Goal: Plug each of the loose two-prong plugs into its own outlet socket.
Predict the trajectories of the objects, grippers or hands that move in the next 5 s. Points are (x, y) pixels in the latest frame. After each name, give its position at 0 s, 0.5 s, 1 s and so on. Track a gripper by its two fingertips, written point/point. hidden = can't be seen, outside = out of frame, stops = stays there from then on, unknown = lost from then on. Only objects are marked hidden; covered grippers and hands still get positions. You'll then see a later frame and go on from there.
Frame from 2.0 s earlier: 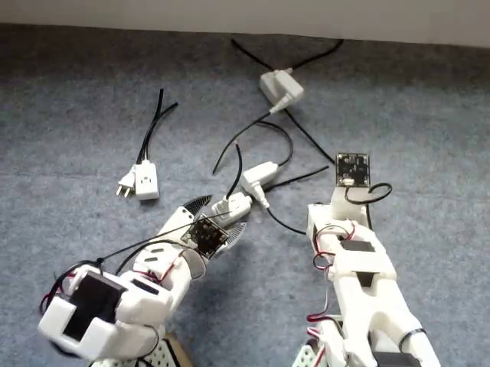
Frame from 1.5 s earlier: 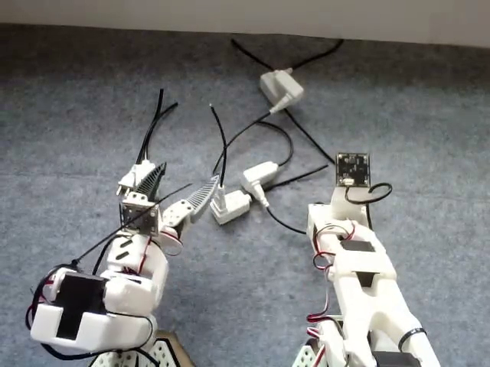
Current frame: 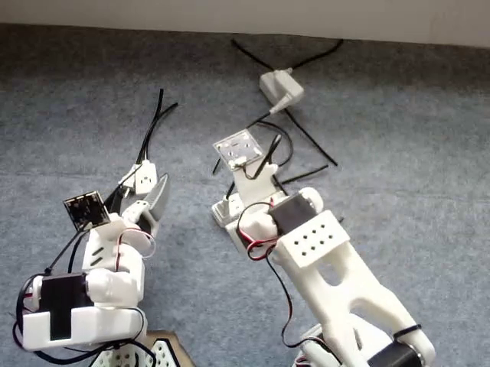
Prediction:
left gripper: (122, 183)/(168, 174) (74, 179)/(114, 153) (115, 191)/(121, 177) stops
right gripper: (256, 218)/(275, 208) (230, 218)/(250, 203) (223, 216)/(247, 199) (222, 213)/(244, 195) (220, 211)/(243, 193) (219, 210)/(240, 192) (220, 213)/(242, 195) (221, 213)/(243, 196) (220, 216)/(241, 200) (219, 219)/(239, 203) (217, 221)/(240, 205)

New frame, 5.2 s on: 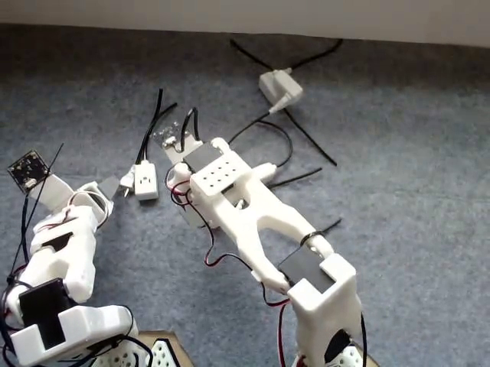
right gripper: (216, 221)/(240, 205) (216, 219)/(240, 203) (216, 211)/(241, 196) (215, 208)/(239, 193) (216, 213)/(239, 196) (216, 219)/(239, 203) (216, 227)/(237, 209) (220, 228)/(234, 202) (223, 226)/(230, 199) (222, 221)/(226, 198) (234, 171)/(243, 151)

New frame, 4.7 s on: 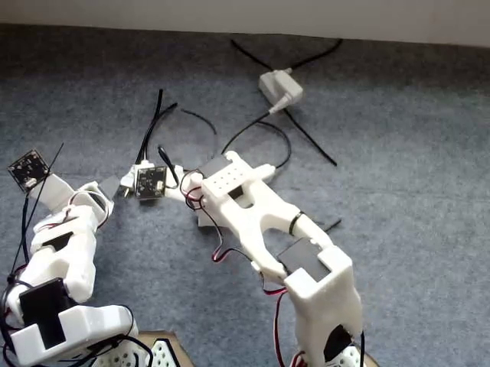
white socket with inserted plug: hidden (254, 96) (291, 62) (318, 44) hidden (288, 70) stops
left gripper: (113, 192)/(119, 177) (113, 192)/(119, 177) (113, 192)/(119, 177) (113, 192)/(119, 177) (101, 197)/(117, 179) (87, 187)/(125, 165) (68, 184)/(117, 160) (24, 214)/(62, 185) (7, 242)/(38, 211) (11, 248)/(43, 218) (12, 249)/(44, 219)
right gripper: (222, 219)/(226, 196) (241, 139)/(254, 120) (284, 74)/(302, 57) (310, 54)/(329, 40) (322, 59)/(347, 48) (341, 66)/(372, 59) (317, 87)/(348, 81) (232, 128)/(261, 119) (158, 174)/(184, 159) (138, 191)/(159, 177) (146, 176)/(164, 164)

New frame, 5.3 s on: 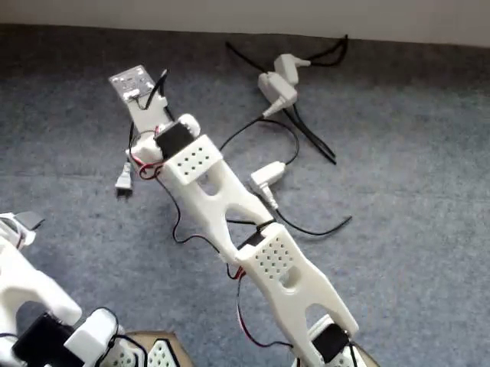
left gripper: (12, 249)/(44, 219) (31, 242)/(69, 215) (49, 234)/(94, 211) (68, 228)/(119, 208) (90, 226)/(144, 215) (104, 225)/(160, 219) stops
right gripper: (152, 161)/(171, 150) (233, 176)/(252, 165) (314, 191)/(333, 181) (373, 210)/(393, 200) (347, 242)/(367, 232) (330, 260)/(351, 252) (329, 260)/(350, 252) (318, 270)/(338, 258) (337, 258)/(358, 248) (327, 271)/(350, 260) (318, 283)/(342, 271)

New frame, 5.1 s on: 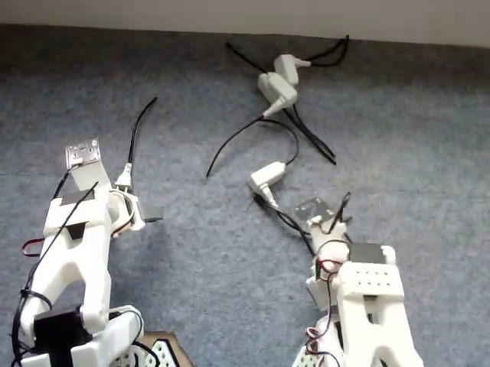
left gripper: (106, 224)/(162, 219) (105, 218)/(160, 211) (103, 212)/(158, 204) (105, 172)/(163, 166) (109, 168)/(158, 166) (108, 171)/(145, 169) (110, 174)/(141, 177) (125, 167)/(150, 171) (158, 144)/(178, 146) (191, 121)/(206, 122) (247, 109)/(263, 109)
right gripper: (316, 285)/(341, 273) (348, 279)/(376, 273) (381, 272)/(410, 273) (362, 296)/(391, 296) (356, 302)/(385, 300) (356, 302)/(385, 300) (356, 302)/(385, 300) (355, 302)/(384, 300) (356, 302)/(385, 300) (356, 302)/(385, 300) (358, 294)/(387, 292)

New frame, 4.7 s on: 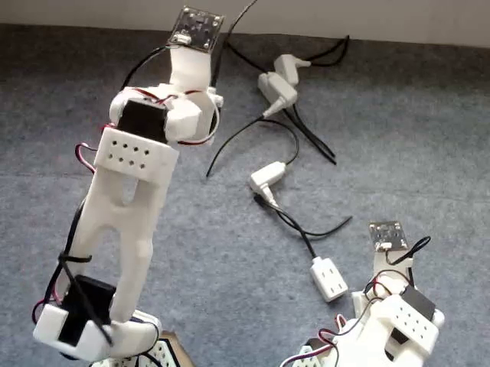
white outlet socket: (328, 279) (335, 265) (333, 276) (332, 280) (332, 281) (332, 281) hidden hidden hidden hidden hidden
white two-prong plug: hidden (296, 99) (280, 99) (276, 103) (279, 104) (266, 107) (260, 125) (265, 144) (276, 161) (273, 177) (277, 182)
left gripper: (204, 112)/(217, 112) (275, 107)/(294, 107) (273, 101)/(296, 104) (270, 105)/(292, 106) (273, 105)/(293, 104) (262, 108)/(278, 103) (259, 126)/(272, 121) (265, 146)/(276, 140) (276, 163)/(287, 157) (272, 174)/(284, 170) (277, 178)/(289, 174)
right gripper: (356, 302)/(385, 300) (359, 288)/(388, 286) (367, 294)/(396, 295) (398, 283)/(429, 283) (358, 265)/(389, 260) (311, 241)/(344, 230) (292, 218)/(328, 206) (280, 202)/(317, 190) (279, 188)/(313, 179) (291, 169)/(318, 165) (293, 176)/(319, 170)

